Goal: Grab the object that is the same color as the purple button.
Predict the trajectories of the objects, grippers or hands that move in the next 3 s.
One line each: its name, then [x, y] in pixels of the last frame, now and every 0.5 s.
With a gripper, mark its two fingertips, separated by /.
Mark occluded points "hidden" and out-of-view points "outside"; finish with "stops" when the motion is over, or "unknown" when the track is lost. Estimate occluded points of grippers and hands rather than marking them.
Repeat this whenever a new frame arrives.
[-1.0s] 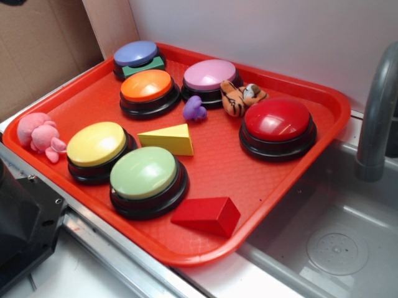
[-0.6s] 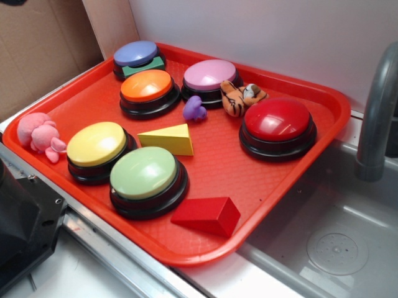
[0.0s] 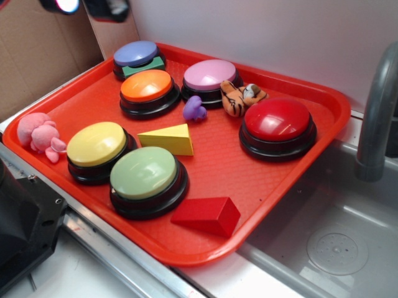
small purple duck: [195, 109] [195, 109] [194, 109] [194, 110] [193, 110] [174, 88] [155, 67]
orange striped plush tiger: [243, 99] [243, 99] [246, 96] [254, 89] [263, 83] stops
robot's right gripper: [81, 18]/[120, 22] [141, 61]/[191, 58] [164, 95]/[213, 85] [173, 119]/[217, 106] [179, 122]/[218, 110] [182, 121]/[211, 115] [164, 80]/[193, 83]

